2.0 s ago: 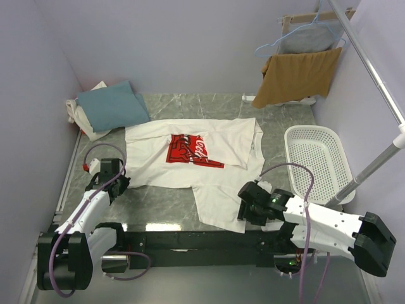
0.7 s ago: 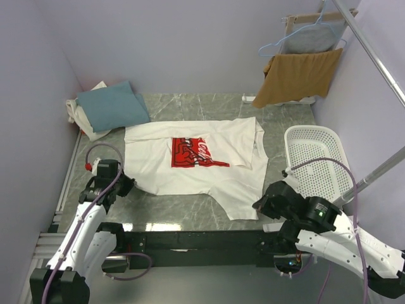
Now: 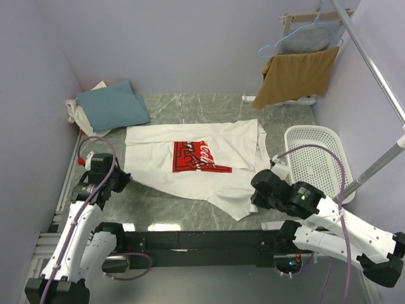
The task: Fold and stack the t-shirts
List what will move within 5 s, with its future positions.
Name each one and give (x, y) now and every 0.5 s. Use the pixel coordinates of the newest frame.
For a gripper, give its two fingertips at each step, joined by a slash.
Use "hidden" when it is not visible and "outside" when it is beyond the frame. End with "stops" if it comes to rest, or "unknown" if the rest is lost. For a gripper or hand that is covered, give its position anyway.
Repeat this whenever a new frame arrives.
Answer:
white t-shirt with red print: (202, 163) (199, 156) (197, 153) (196, 150) stops
robot's left gripper: (130, 177)/(130, 177) (129, 165)/(129, 165) (132, 155)/(132, 155) (131, 154)/(131, 154) (124, 162)/(138, 150) (127, 151)/(144, 138) (129, 155)/(145, 142) (129, 155)/(145, 142) (129, 156)/(146, 143) (131, 172)/(148, 160) (129, 175)/(146, 162)
robot's right gripper: (252, 198)/(252, 198) (250, 174)/(250, 174) (239, 149)/(239, 149) (254, 140)/(254, 140) (243, 135)/(255, 137) (234, 153)/(245, 157) (231, 159)/(237, 162) (230, 143)/(230, 143) (216, 130)/(230, 134) (235, 139)/(252, 144) (234, 160)/(251, 164)

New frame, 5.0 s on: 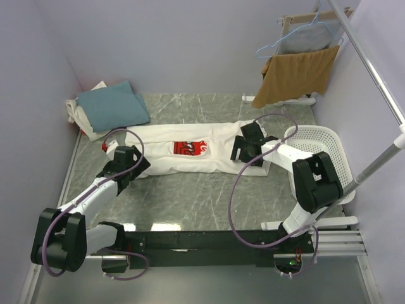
white t-shirt with red print: (196, 149) (197, 149) (199, 150) (199, 150) (199, 150) (201, 154) (193, 164) (186, 174) (184, 177) (185, 175) (185, 171)
robot's left gripper: (129, 175)/(146, 162) (128, 171)/(145, 159) (131, 170)/(148, 159) (135, 156)/(152, 145) (149, 150)/(166, 141) (165, 166)/(181, 158) (178, 205)/(195, 198) (181, 144)/(201, 140) (210, 126)/(225, 127) (211, 123)/(223, 123) (202, 114)/(213, 112)
robot's right gripper: (234, 160)/(251, 164) (240, 164)/(257, 168) (250, 164)/(268, 167) (250, 146)/(269, 151) (236, 149)/(254, 153) (221, 146)/(239, 146) (194, 138)/(211, 134) (226, 100)/(247, 100) (223, 163)/(242, 163) (185, 194)/(203, 188) (176, 214)/(194, 208)

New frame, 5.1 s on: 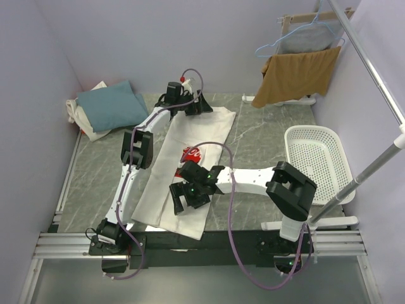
white t-shirt with red print: (185, 170) (189, 170) (192, 170) (192, 170) (192, 170) (192, 170) (195, 172) (195, 173) (195, 170) (195, 168) (195, 158)
robot's left gripper: (201, 113)/(212, 111) (190, 106)/(201, 102) (184, 97)/(196, 93) (158, 164)/(174, 156) (152, 210)/(168, 199) (154, 221)/(168, 210) (161, 228)/(161, 228) (155, 233)/(167, 227) (161, 234)/(163, 233) (170, 217)/(170, 217) (165, 189)/(165, 189)
robot's right gripper: (176, 213)/(194, 208) (188, 213)/(207, 209) (204, 195)/(224, 190) (225, 199)/(245, 199) (216, 221)/(235, 221) (209, 226)/(222, 226) (224, 229)/(224, 229) (225, 225)/(238, 227) (224, 231)/(225, 231) (219, 215)/(219, 215) (224, 184)/(224, 184)

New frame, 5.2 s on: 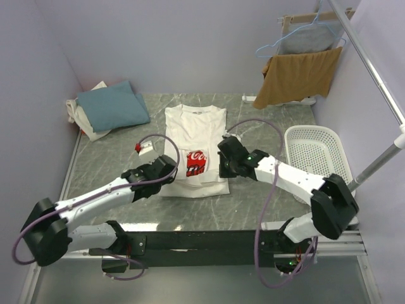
robot's left gripper: (164, 174)/(164, 174) (167, 161)/(167, 161) (163, 154)/(171, 152) (160, 149)/(180, 145) (169, 166)/(187, 162) (174, 157)/(193, 154) (167, 142)/(186, 138) (162, 143)/(181, 138) (153, 179)/(171, 172) (160, 186)/(174, 180) (161, 183)/(175, 177)
robot's right gripper: (221, 174)/(221, 174) (220, 166)/(220, 166) (220, 156)/(228, 156) (214, 158)/(226, 159) (206, 174)/(218, 174) (205, 165)/(218, 165) (214, 145)/(227, 146) (221, 150)/(235, 151) (223, 179)/(238, 181) (216, 180)/(229, 183) (210, 178)/(220, 181)

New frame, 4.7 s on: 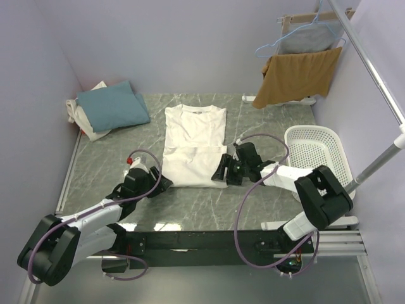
white t-shirt with red print: (195, 148) (195, 148) (195, 148) (196, 152) (199, 164) (200, 159) (200, 148) (198, 145) stops
robot's left gripper: (162, 186)/(172, 182) (159, 182)/(175, 174) (163, 178)/(172, 174) (167, 182)/(167, 182) (173, 203)/(173, 203) (174, 168)/(174, 168) (174, 133)/(174, 133) (155, 122)/(173, 114) (187, 132)/(203, 129) (189, 138)/(204, 134) (179, 128)/(194, 123)
robot's right gripper: (212, 179)/(223, 182) (215, 178)/(227, 182) (214, 179)/(221, 182) (224, 184)/(224, 184) (230, 205)/(230, 205) (227, 168)/(227, 168) (224, 135)/(225, 135) (222, 115)/(239, 119) (207, 137)/(223, 138) (204, 139)/(220, 140) (204, 120)/(219, 120)

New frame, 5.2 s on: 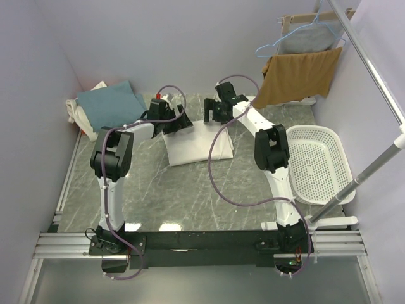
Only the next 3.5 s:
white t-shirt with red print: (198, 142) (198, 142) (197, 141) (198, 140) (191, 127) (159, 102) (116, 93) (113, 92)
robot's left gripper: (178, 130)/(192, 125) (169, 132)/(185, 127) (156, 130)/(174, 123) (161, 150)/(177, 142) (188, 141)/(189, 141) (139, 67)/(140, 66) (91, 109)/(106, 98) (81, 85)/(101, 74)
robot's right gripper: (205, 122)/(221, 123) (216, 123)/(232, 125) (220, 129)/(236, 132) (211, 138)/(227, 139) (206, 139)/(221, 140) (212, 147)/(228, 148) (209, 148)/(226, 149) (218, 158)/(236, 158)

